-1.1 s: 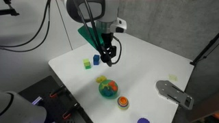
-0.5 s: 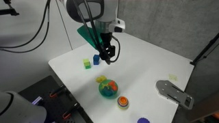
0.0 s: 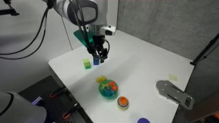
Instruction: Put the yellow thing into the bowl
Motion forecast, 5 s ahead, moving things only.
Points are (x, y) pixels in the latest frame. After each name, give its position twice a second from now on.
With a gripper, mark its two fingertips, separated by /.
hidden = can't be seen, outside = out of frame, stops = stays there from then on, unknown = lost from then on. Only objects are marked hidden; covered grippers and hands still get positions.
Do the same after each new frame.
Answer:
yellow toy: (101, 79) (101, 79) (101, 79) (101, 79) (101, 79) (101, 79) (102, 79) (103, 78) (106, 71) (107, 73) (105, 80)
gripper: (101, 63)/(95, 55) (97, 73)/(91, 65) (94, 80)/(89, 72) (94, 82)/(89, 75) (96, 82)/(91, 76) (99, 82)/(94, 76) (100, 82)/(97, 78) (102, 79)/(99, 77) (104, 73)/(102, 70) (105, 75)/(103, 72) (104, 82)/(101, 79)

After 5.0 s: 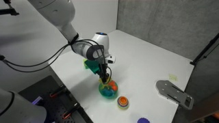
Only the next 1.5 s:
yellow toy: (105, 80) (104, 83) stops
gripper: (104, 82)/(101, 79) (103, 85)/(100, 82) (104, 87)/(99, 82) (105, 86)/(98, 79)

